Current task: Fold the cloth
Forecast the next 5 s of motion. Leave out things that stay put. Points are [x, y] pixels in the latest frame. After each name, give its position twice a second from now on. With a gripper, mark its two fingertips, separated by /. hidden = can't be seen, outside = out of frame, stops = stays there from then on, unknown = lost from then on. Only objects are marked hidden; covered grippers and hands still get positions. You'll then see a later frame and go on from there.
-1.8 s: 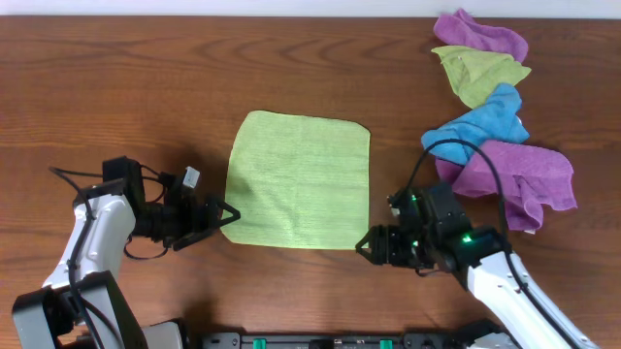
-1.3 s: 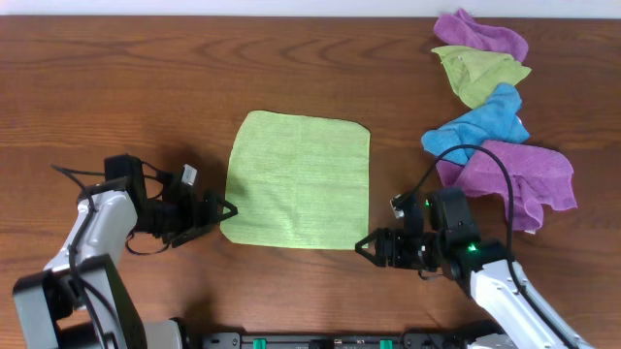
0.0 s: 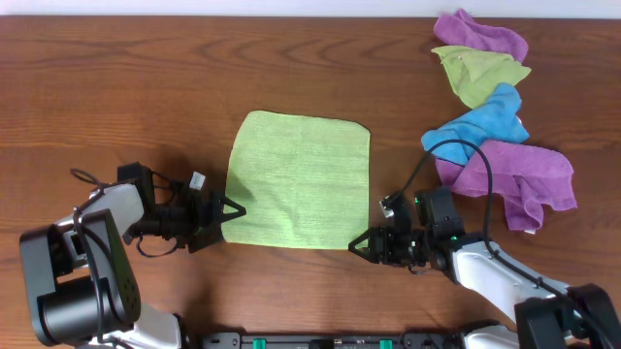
green cloth: [299, 181] [299, 181] [299, 178] [299, 170] [299, 162] [300, 155] [302, 144] [303, 137] [301, 139] [294, 139] [290, 139]
robot's left gripper: [226, 233]/[245, 212] [229, 236]/[244, 217] [231, 237]/[243, 223] [237, 231]/[237, 231] [234, 181]/[234, 180] [240, 162]/[240, 161] [236, 114]/[236, 114] [239, 95]/[239, 95] [233, 124]/[234, 124] [228, 136]/[229, 135] [220, 147]/[221, 146]
robot's right gripper: [351, 247]/[365, 250] [357, 247]/[365, 248] [359, 244]/[365, 246] [362, 245]/[362, 245] [357, 198]/[357, 198] [366, 185]/[366, 185] [376, 143]/[376, 143] [373, 128]/[373, 128] [366, 144]/[366, 144] [357, 144]/[357, 144] [353, 149]/[354, 150]

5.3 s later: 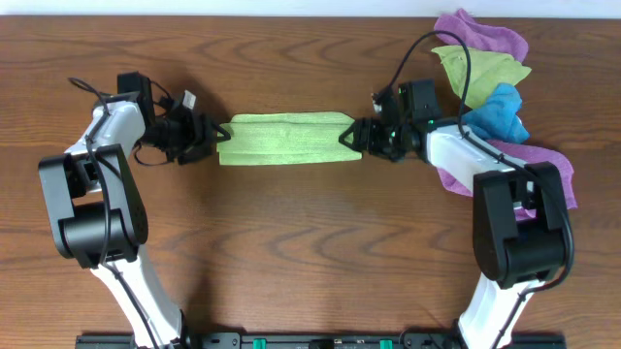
robot's left gripper: [212, 149]/[229, 136] [222, 121]/[236, 117] [238, 129]/[239, 129] [236, 143]/[237, 143] [237, 144]/[237, 145] [237, 145]/[237, 145] [237, 145]/[237, 145] [237, 145]/[238, 145] [246, 151]/[247, 151] [269, 160]/[270, 160] [240, 122]/[241, 122]
robot's right gripper: [340, 137]/[360, 142] [354, 129]/[376, 133] [376, 131]/[376, 131] [354, 125]/[384, 123] [354, 134]/[377, 139] [343, 136]/[358, 143] [341, 132]/[346, 135] [347, 132]/[347, 132] [320, 128]/[320, 128] [320, 121]/[320, 121] [313, 126]/[313, 126]

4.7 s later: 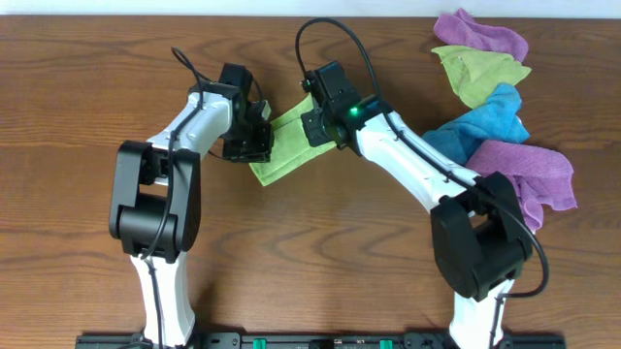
green cloth: [291, 141] [286, 142] [278, 147] stops
robot's left gripper: [268, 159]/[269, 159] [204, 98]/[204, 98] [126, 99]/[126, 99] [126, 99]/[127, 99] [126, 98]/[127, 98] [121, 95]/[122, 95] [167, 135]/[178, 132] [219, 155]/[256, 153] [239, 158]/[273, 149] [235, 172]/[268, 158] [218, 171]/[249, 161]
robot's right gripper: [318, 123]/[318, 123] [302, 131]/[302, 131] [277, 149]/[277, 149] [268, 166]/[268, 166] [252, 168]/[263, 149] [234, 165]/[256, 134] [307, 147]/[346, 108] [403, 129]/[467, 104] [429, 194]/[492, 179] [422, 204]/[482, 187] [423, 206]/[482, 189]

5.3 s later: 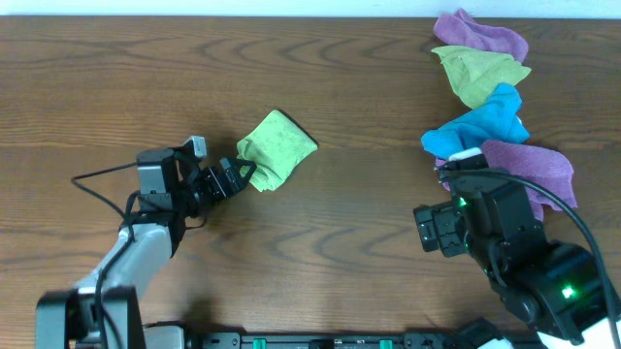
green cloth: [277, 150] [277, 150] [277, 150] [281, 137] [235, 66] [157, 37] [151, 43] [154, 50] [136, 49] [135, 52] [139, 56]
robot's left gripper: [232, 181]/[255, 165] [248, 189]/[267, 168] [255, 181]/[271, 159] [270, 152]/[270, 152] [185, 45]/[185, 45] [138, 36]/[138, 35] [150, 53]/[150, 52] [153, 64]/[153, 64] [131, 58]/[132, 57] [137, 63]/[141, 49] [141, 84]/[146, 52]
robot's right gripper: [422, 207]/[482, 190] [422, 207]/[482, 190] [422, 206]/[482, 189] [422, 206]/[481, 189] [421, 205]/[481, 189] [406, 192]/[463, 179] [397, 195]/[453, 184] [394, 197]/[449, 186] [392, 203]/[447, 192] stops

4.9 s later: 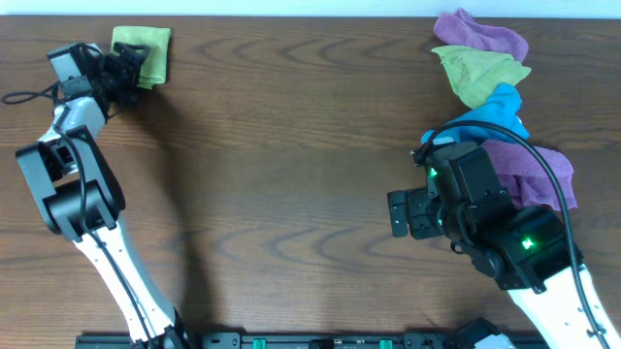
robot's left gripper: [142, 81]/[148, 49] [131, 80]/[144, 48] [117, 94]/[173, 89] [139, 110]/[205, 122] [138, 119]/[204, 131] [11, 203]/[104, 194] [103, 164]/[170, 163] [135, 183]/[191, 183] [143, 193]/[197, 192] [143, 199]/[194, 195] [141, 199]/[193, 195]
robot's right gripper: [391, 202]/[445, 191] [385, 196]/[440, 185] [400, 149]/[459, 132] [421, 142]/[483, 122] [422, 157]/[482, 136] stops

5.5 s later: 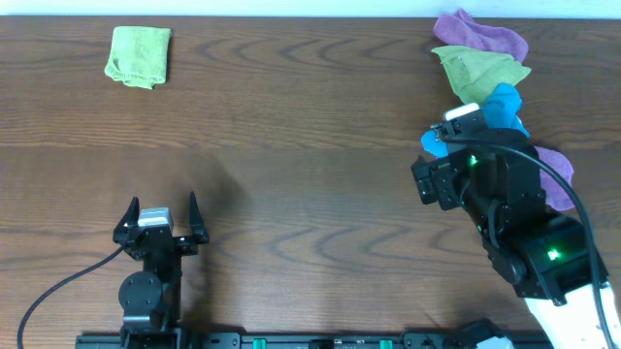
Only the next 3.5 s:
robot's right gripper: [422, 158]/[482, 137] [461, 132]/[529, 121] [438, 193]/[497, 185] [434, 202]/[490, 195] stops

